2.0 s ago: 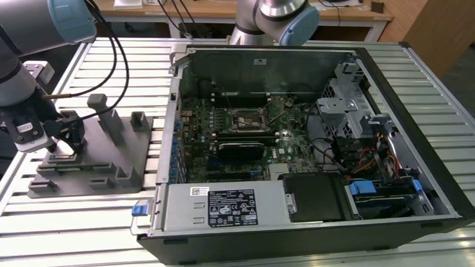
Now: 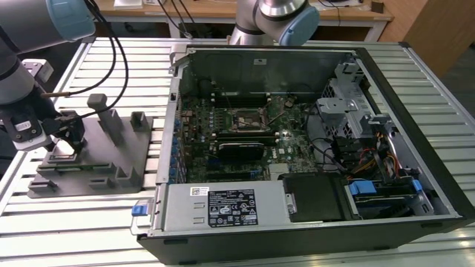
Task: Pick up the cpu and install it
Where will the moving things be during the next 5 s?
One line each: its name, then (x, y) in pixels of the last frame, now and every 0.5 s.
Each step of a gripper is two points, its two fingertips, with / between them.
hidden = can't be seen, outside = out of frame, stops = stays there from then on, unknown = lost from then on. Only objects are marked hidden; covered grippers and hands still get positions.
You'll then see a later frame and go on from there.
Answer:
silver square CPU: (65, 150) (64, 149) (64, 149) (63, 149) (62, 147) (60, 146) (59, 145) (58, 143) (57, 141) (55, 140) (54, 138)
gripper: (82, 161)/(58, 161) (83, 161)/(59, 162) (81, 161)/(61, 162) (81, 161)/(60, 161) (80, 159)/(59, 160) (78, 158)/(57, 159) (78, 158)/(57, 158) (77, 156)/(56, 157) (75, 154)/(54, 155) (74, 153)/(53, 154) (73, 152)/(51, 152)

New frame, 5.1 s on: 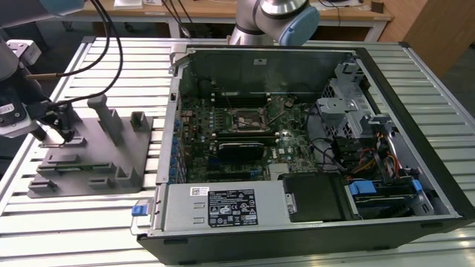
silver square CPU: (53, 138) (52, 136) (50, 135) (48, 133) (46, 131) (44, 129) (42, 126) (40, 124) (37, 121) (35, 119) (33, 117)
gripper: (73, 151)/(51, 152) (71, 150)/(49, 150) (70, 149)/(48, 149) (69, 147)/(47, 148) (68, 146)/(45, 146) (65, 143)/(42, 143) (63, 140)/(40, 141) (60, 138)/(37, 138) (59, 136)/(35, 136) (57, 134)/(33, 134) (55, 132)/(31, 132)

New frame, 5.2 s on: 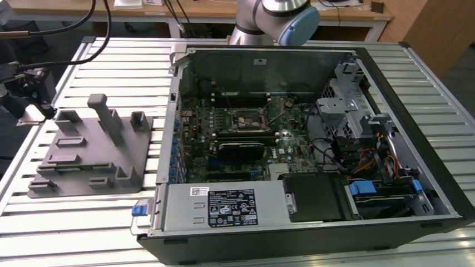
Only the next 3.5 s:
silver square CPU: (32, 116) (29, 113) (27, 111) (25, 108) (21, 104) (17, 99) (12, 94) (9, 90)
gripper: (55, 131)/(30, 132) (53, 129)/(28, 130) (51, 127)/(26, 128) (49, 125)/(23, 125) (46, 122)/(20, 122) (43, 119)/(17, 119) (41, 116)/(14, 116) (34, 108)/(6, 108)

